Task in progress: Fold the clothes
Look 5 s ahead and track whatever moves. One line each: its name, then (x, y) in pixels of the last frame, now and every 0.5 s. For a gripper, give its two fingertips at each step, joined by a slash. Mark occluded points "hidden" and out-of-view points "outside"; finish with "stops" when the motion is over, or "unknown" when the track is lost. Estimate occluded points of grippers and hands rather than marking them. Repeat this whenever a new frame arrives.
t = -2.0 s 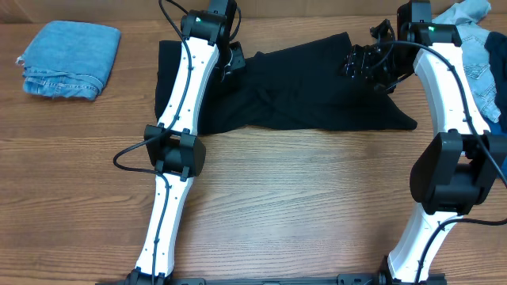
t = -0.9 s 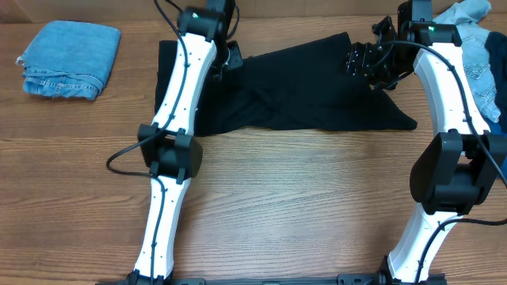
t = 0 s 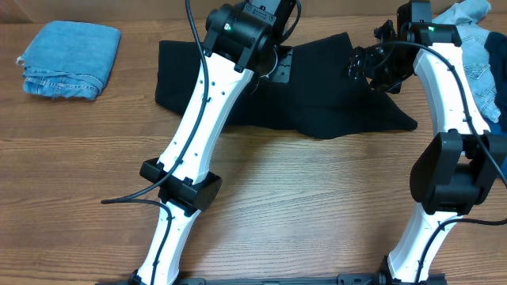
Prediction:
black t-shirt: (284, 89) (284, 89) (282, 93) (276, 102) (272, 112) (272, 115) (272, 116) (270, 114) (266, 112) (262, 110) (259, 108)
robot's left gripper: (271, 76)/(271, 76) (263, 75)/(263, 75) (243, 111)/(244, 111) (246, 173)/(246, 173) (247, 204)/(256, 206) (231, 184)/(252, 186) (200, 97)/(208, 95) (216, 118)/(216, 118) (214, 112)/(215, 112) (196, 90)/(197, 89) (183, 64)/(190, 63)
robot's right gripper: (342, 75)/(370, 85) (342, 75)/(370, 85) (342, 76)/(370, 86) (342, 76)/(371, 86) (342, 76)/(371, 86) (342, 78)/(371, 89) (341, 89)/(370, 101) (333, 88)/(361, 99) (334, 86)/(363, 96) (334, 87)/(364, 97) (334, 92)/(365, 103)

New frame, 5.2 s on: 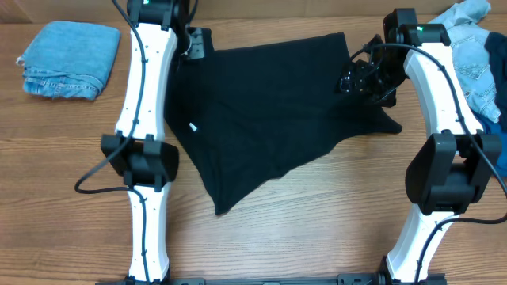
black t-shirt: (258, 108) (258, 108) (258, 108) (258, 108) (258, 108) (258, 110) (258, 118) (257, 124) (255, 126) stops
robot's left gripper: (184, 62)/(193, 61) (193, 55)/(208, 55) (207, 154)/(220, 154) (218, 196)/(234, 194) (211, 186)/(228, 185) (203, 199)/(203, 199) (162, 202)/(163, 202) (145, 204)/(145, 204) (133, 203)/(150, 197) (158, 137)/(171, 132) (194, 130)/(194, 130)
robot's right gripper: (334, 92)/(365, 103) (334, 95)/(366, 106) (335, 95)/(366, 106) (334, 94)/(366, 105) (334, 94)/(366, 105) (334, 94)/(366, 105) (335, 95)/(366, 106) (337, 104)/(371, 114) (336, 91)/(369, 101) (329, 84)/(354, 91) (326, 98)/(326, 98)

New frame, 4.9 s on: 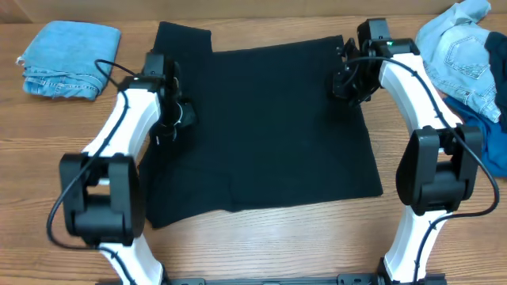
black t-shirt: (253, 127) (253, 127) (255, 127) (265, 122) (290, 114) stops
robot's left gripper: (189, 127)/(189, 127) (208, 127)/(211, 126) (212, 76)/(221, 73) (206, 68)/(216, 65) (201, 72)/(212, 69) (186, 75)/(199, 73) (185, 110)/(194, 109) (164, 122)/(176, 121) (149, 132)/(171, 130) (182, 144)/(215, 140) (208, 158)/(232, 155)
robot's right gripper: (328, 97)/(328, 97) (319, 78)/(319, 78) (316, 84)/(316, 84) (334, 76)/(334, 76) (346, 71)/(364, 76) (334, 84)/(357, 91) (301, 114)/(326, 120) (273, 132)/(301, 130) (318, 93)/(364, 95) (382, 97)/(427, 121) (375, 97)/(420, 118)

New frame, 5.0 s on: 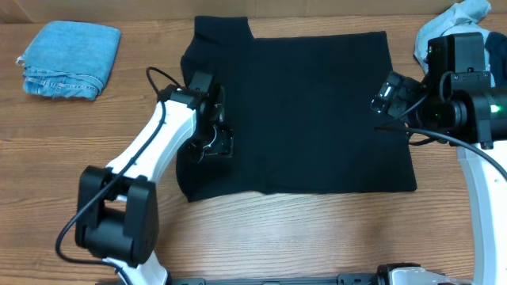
robot's left gripper: (207, 158)/(232, 155) (197, 148)/(222, 145) (207, 155)/(230, 152) (215, 154)/(230, 153) (222, 155)/(223, 154) (212, 146)/(212, 146) (207, 134)/(207, 134) stops
robot's right gripper: (375, 97)/(420, 118) (376, 97)/(420, 118) (376, 97)/(421, 118) (378, 97)/(423, 118) (378, 96)/(423, 117) (404, 99)/(447, 125) (392, 140)/(428, 167) (397, 164)/(420, 189) (391, 167)/(416, 196) (417, 162)/(431, 196) (401, 167)/(411, 193)

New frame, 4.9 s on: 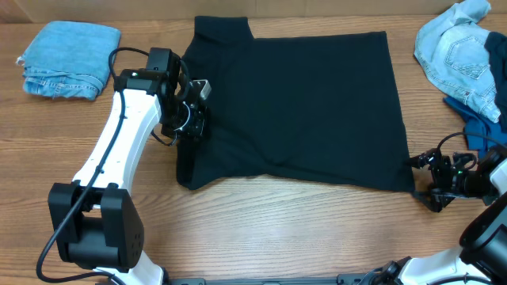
black t-shirt: (292, 108) (292, 107) (292, 107) (292, 106) (292, 106) (292, 105) (291, 103) (288, 96) stops
robot's left gripper: (208, 135)/(208, 135) (208, 135)/(208, 135) (208, 135)/(208, 135) (208, 135)/(208, 135) (206, 133)/(206, 133) (206, 135)/(206, 135) (204, 133)/(204, 133) (197, 114)/(197, 114) (192, 99)/(194, 99) (187, 97)/(198, 98) (174, 99)/(197, 102)
robot's right gripper: (403, 164)/(414, 194) (399, 175)/(405, 191) (402, 164)/(406, 182) (402, 165)/(403, 175) (394, 158)/(397, 177) (395, 167)/(397, 175) (401, 167)/(401, 167) (399, 146)/(399, 146) (403, 128)/(403, 128) (403, 116)/(413, 132) (398, 117)/(408, 135)

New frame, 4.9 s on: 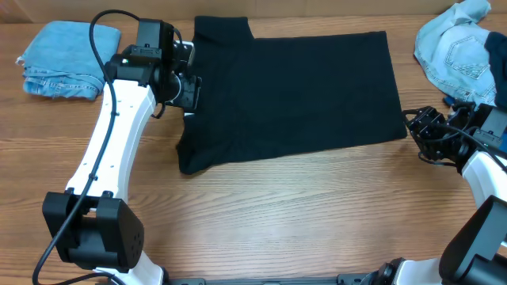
robot's left gripper: (174, 94)/(198, 97) (178, 124)/(201, 123) (182, 135)/(202, 133) (177, 126)/(194, 122) (188, 124)/(193, 123) (190, 114)/(190, 114) (185, 96)/(192, 94) (176, 87)/(190, 84) (171, 101)/(180, 99) (194, 111)/(207, 111) (193, 169)/(208, 169)
robot's right gripper: (401, 115)/(412, 132) (356, 127)/(367, 142) (309, 132)/(322, 138) (309, 134)/(322, 141) (309, 135)/(322, 142) (309, 135)/(322, 142) (309, 135)/(323, 142) (298, 145)/(306, 147) (245, 165)/(254, 161) (290, 127)/(307, 133) (332, 119)/(350, 129)

